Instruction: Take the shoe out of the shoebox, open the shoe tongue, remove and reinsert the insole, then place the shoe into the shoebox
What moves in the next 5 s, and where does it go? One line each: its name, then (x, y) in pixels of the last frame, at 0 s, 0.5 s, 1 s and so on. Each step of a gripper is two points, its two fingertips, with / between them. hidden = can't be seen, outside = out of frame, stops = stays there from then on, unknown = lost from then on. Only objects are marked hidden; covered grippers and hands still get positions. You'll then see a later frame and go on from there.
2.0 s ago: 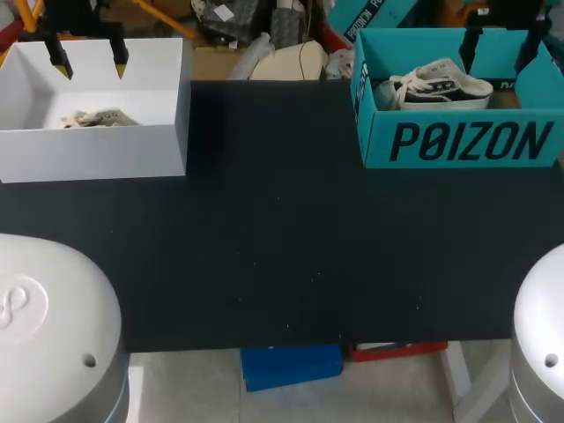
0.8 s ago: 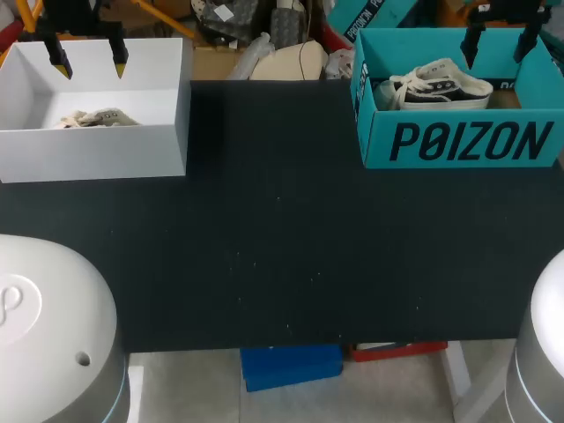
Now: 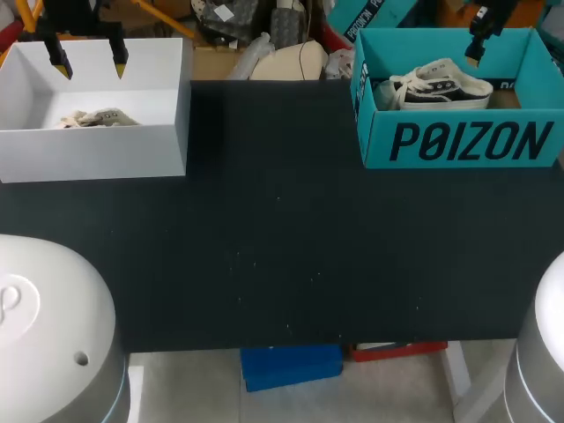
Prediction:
black and white canvas sneaker: (432, 93) (432, 93) (432, 93) (432, 93) (432, 93) (432, 93) (436, 91) (442, 89) (452, 60) (430, 56) (360, 90)
robot's right gripper: (471, 64)/(491, 36) (454, 73)/(454, 52) (453, 84)/(446, 72) (451, 84)/(447, 73) (448, 94)/(446, 85) (444, 103)/(443, 95) (443, 105)/(443, 103) (452, 96)/(452, 96) (471, 69)/(471, 68) (443, 42)/(443, 42) (368, 73)/(368, 72)

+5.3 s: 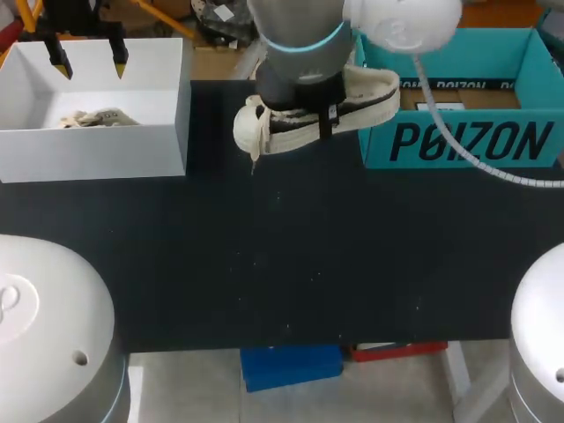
black and white canvas sneaker: (317, 111) (285, 160) (273, 193) (272, 215) (272, 224) stops
robot's right gripper: (330, 121)/(330, 120) (295, 177)/(295, 176) (281, 209)/(281, 208) (279, 233)/(279, 232) (284, 245)/(287, 226) (293, 214)/(286, 170) (327, 202)/(310, 158) (335, 201)/(318, 157) stops

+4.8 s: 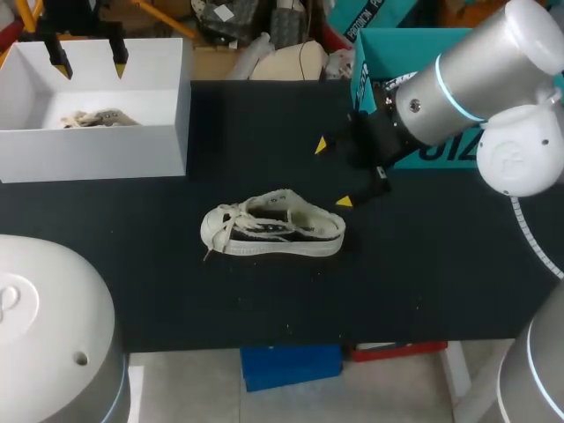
robot's right gripper: (337, 202)/(319, 158) (336, 202)/(321, 157) (341, 215)/(330, 168) (341, 215)/(330, 169) (341, 215)/(330, 169) (341, 214)/(331, 168) (342, 222)/(336, 177) (340, 235)/(336, 191) (337, 235)/(335, 195) (332, 244)/(330, 206) (326, 246)/(325, 210)

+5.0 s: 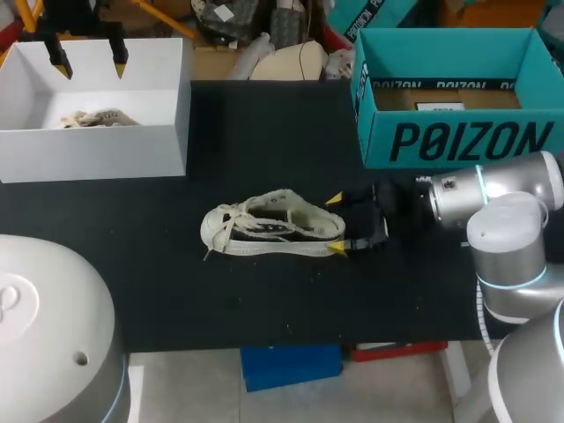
robot's left gripper: (71, 75)/(117, 75) (71, 75)/(117, 75) (71, 75)/(117, 75) (71, 75)/(117, 75) (130, 71)/(175, 73) (185, 103)/(232, 109) (187, 101)/(234, 108) (203, 119)/(252, 125) (228, 168)/(276, 179) (255, 190)/(298, 207) (266, 203)/(307, 221)
robot's right gripper: (326, 246)/(325, 210) (320, 248)/(322, 215) (314, 253)/(317, 219) stops

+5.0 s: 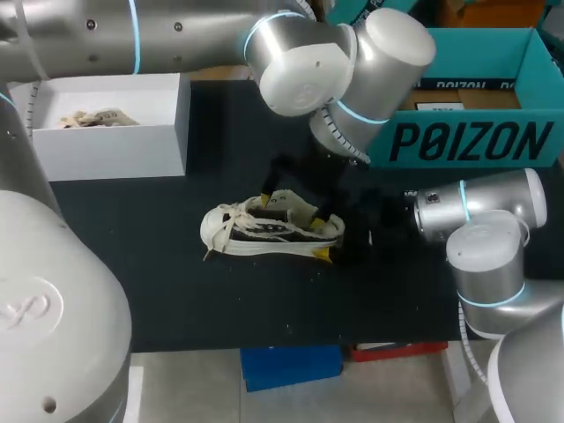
robot's left gripper: (266, 203)/(307, 221) (260, 208)/(299, 227) (266, 214)/(284, 225) (280, 214)/(281, 214) (254, 201)/(255, 202) (223, 203)/(235, 208) (191, 192)/(233, 208) (175, 198)/(218, 213) (172, 201)/(214, 217) (219, 178)/(245, 191) (279, 177)/(279, 177)

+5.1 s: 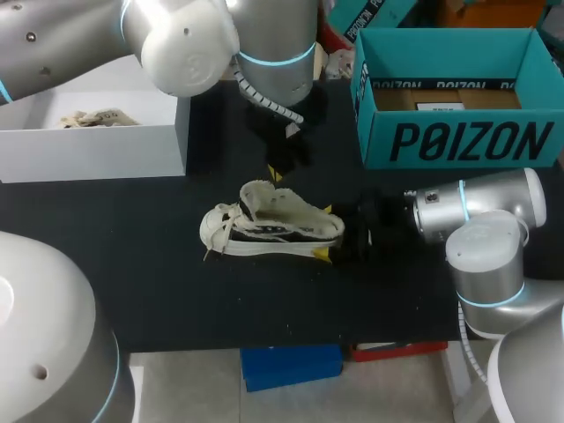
robot's left gripper: (281, 176)/(281, 177) (281, 178)/(281, 178) (282, 176)/(282, 176) (283, 197)/(283, 197) (289, 212)/(289, 212) (290, 216)/(290, 216) (286, 218)/(286, 218) (288, 226)/(288, 226) (290, 240)/(290, 240) (292, 247)/(292, 247) (294, 244)/(291, 252)

